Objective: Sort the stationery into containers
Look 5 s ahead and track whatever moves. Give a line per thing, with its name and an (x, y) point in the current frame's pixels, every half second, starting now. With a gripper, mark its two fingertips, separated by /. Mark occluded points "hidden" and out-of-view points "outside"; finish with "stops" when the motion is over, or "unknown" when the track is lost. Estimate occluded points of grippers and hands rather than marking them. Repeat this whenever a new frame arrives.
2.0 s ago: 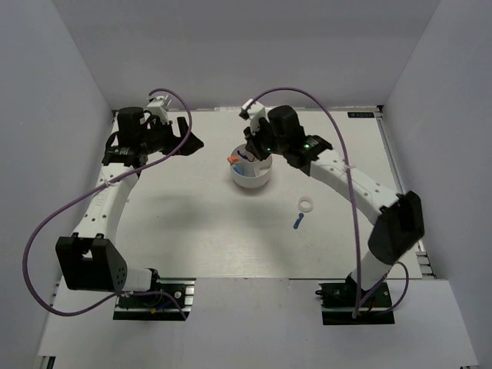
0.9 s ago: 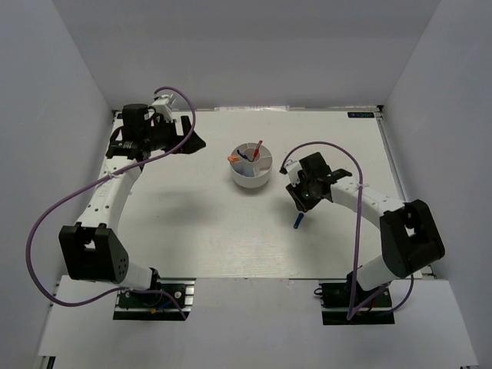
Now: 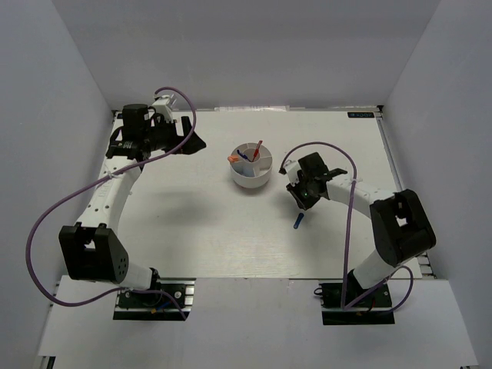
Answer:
white tape roll: hidden hidden (270, 157) (265, 152) (267, 142) (276, 110) (274, 122) (268, 123) hidden hidden (252, 137)
robot's left gripper: (187, 142)/(205, 144) (191, 143)/(208, 145) (200, 145)/(213, 148) (203, 148)/(214, 151) (206, 142)/(218, 152) (244, 139)/(258, 149) (253, 118)/(267, 123) (254, 123)/(268, 127) (256, 123)/(264, 127) (258, 127)/(262, 128) (248, 145)/(252, 147)
robot's right gripper: (300, 206)/(302, 204) (299, 203)/(299, 203) (261, 159)/(261, 159) (262, 151)/(262, 151) (267, 143)/(267, 143) (276, 102)/(276, 102) (273, 115)/(273, 115) (264, 118)/(264, 118) (258, 118)/(258, 118) (257, 120)/(259, 122) (277, 147)/(285, 151)

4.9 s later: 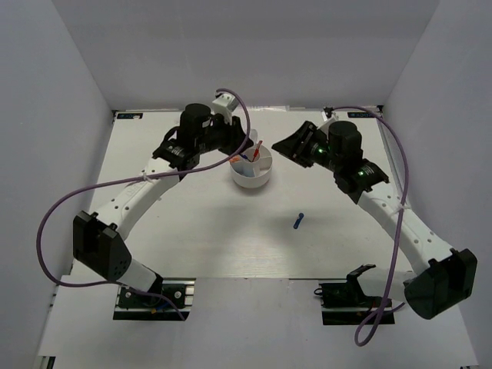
white tape roll: (252, 137) hidden (262, 167) hidden hidden hidden hidden (262, 171) stops
robot's left gripper: (248, 140)/(253, 142) (259, 165)/(262, 167) (259, 160)/(263, 162) (260, 163)/(264, 166) (259, 162)/(263, 165) (257, 164)/(265, 171) (260, 161)/(265, 165) (242, 143)/(249, 149) (224, 148)/(232, 152) stops
robot's right gripper: (273, 145)/(281, 150) (294, 145)/(302, 147) (297, 146)/(305, 148) (299, 145)/(306, 148) (299, 146)/(307, 149) (299, 148)/(307, 151) (301, 154)/(304, 155) (284, 152)/(284, 152) (267, 143)/(268, 143) (264, 149)/(264, 149) (262, 157)/(262, 157)

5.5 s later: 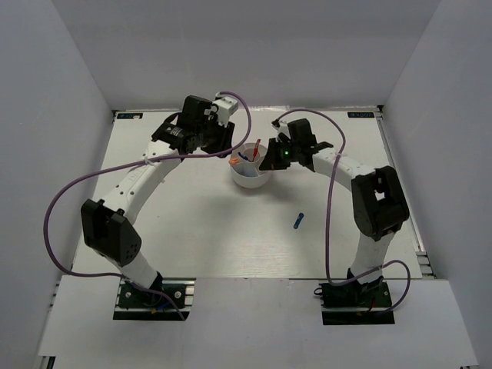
white tape roll: (262, 171) (262, 171) (262, 171) hidden hidden hidden (246, 176) hidden hidden hidden hidden
red pen: (256, 150) (256, 150) (256, 150) hidden hidden hidden (259, 161) stops
robot's left gripper: (223, 147)/(232, 151) (223, 148)/(232, 152) (224, 148)/(233, 152) (224, 148)/(233, 153) (224, 148)/(233, 153) (224, 148)/(233, 153) (224, 148)/(234, 153) (225, 148)/(236, 154) (234, 163)/(246, 175) stops
robot's right gripper: (260, 168)/(260, 168) (254, 172)/(254, 172) (260, 159)/(260, 159) (263, 168)/(263, 168) (257, 174)/(257, 174) (247, 168)/(247, 168) (258, 161)/(258, 161) (265, 168)/(265, 168) (293, 202)/(294, 193) (305, 210)/(296, 198) (303, 217)/(296, 211)

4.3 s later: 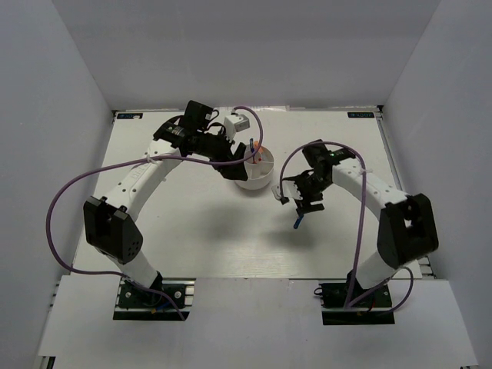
robot's right gripper: (304, 212)/(295, 194) (303, 215)/(297, 209) (302, 222)/(295, 217) (300, 224)/(295, 219) (300, 224)/(298, 222) (296, 219)/(296, 219) (297, 218)/(292, 214) (298, 226)/(291, 221) (298, 226)/(290, 221) (296, 224)/(294, 223) (294, 223)/(294, 223)

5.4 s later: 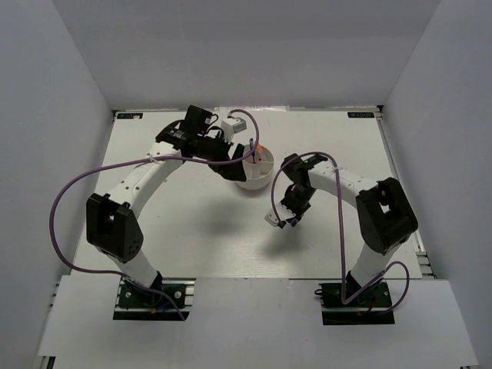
white round divided organizer: (253, 167) (253, 167) (253, 167) (253, 167) (253, 167) (253, 167) (253, 167) (249, 168) (234, 172) (211, 179) (211, 179)
white tape roll: hidden hidden hidden hidden (241, 172) hidden (241, 172) (236, 173) (222, 178) (206, 188) (206, 188)
small blue clip: (296, 220) hidden hidden hidden (293, 221) hidden hidden hidden (254, 171) stops
red pen: (258, 161) (258, 161) (258, 161) (258, 161) (258, 161) (258, 161) (258, 161) (254, 162) (238, 165) (215, 171) (216, 171)
robot's left gripper: (234, 168)/(246, 178) (234, 172)/(246, 182) (234, 172)/(246, 182) (235, 177)/(246, 186) (231, 211)/(240, 222) (240, 224)/(249, 231) (229, 201)/(236, 202) (203, 173)/(216, 169) (202, 179)/(214, 175) (201, 176)/(214, 173) (198, 172)/(211, 171)
robot's right gripper: (290, 218)/(290, 217) (305, 221)/(297, 215) (306, 218)/(299, 212) (302, 215)/(300, 214) (297, 220)/(296, 218) (291, 219)/(291, 218) (284, 183)/(285, 180) (285, 153)/(289, 152) (253, 164)/(256, 163) (243, 157)/(246, 155) (257, 171)/(258, 171)

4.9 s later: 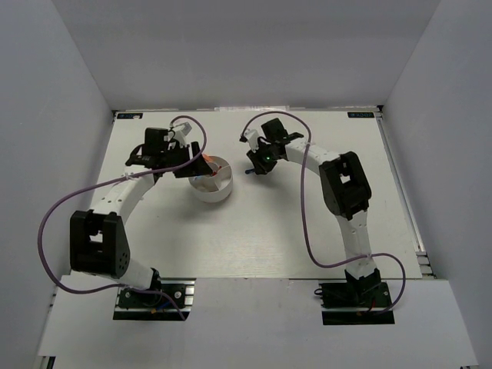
small blue clip: (253, 171) (253, 171) (253, 171) (260, 182) hidden (279, 199) stops
robot's left gripper: (198, 173)/(212, 171) (197, 172)/(211, 171) (197, 172)/(211, 171) (197, 172)/(211, 171) (202, 153)/(213, 157) (256, 171)/(264, 179) (271, 204)/(278, 209) (279, 196)/(286, 199) (274, 198)/(286, 202) (280, 203)/(283, 203) (278, 202)/(280, 203)
robot's right gripper: (257, 173)/(259, 170) (259, 173)/(260, 172) (248, 164)/(251, 161) (257, 178)/(258, 176) (273, 220)/(275, 216) (302, 164)/(307, 162) (323, 178)/(327, 178) (323, 178)/(327, 178) (321, 179)/(325, 179) stops

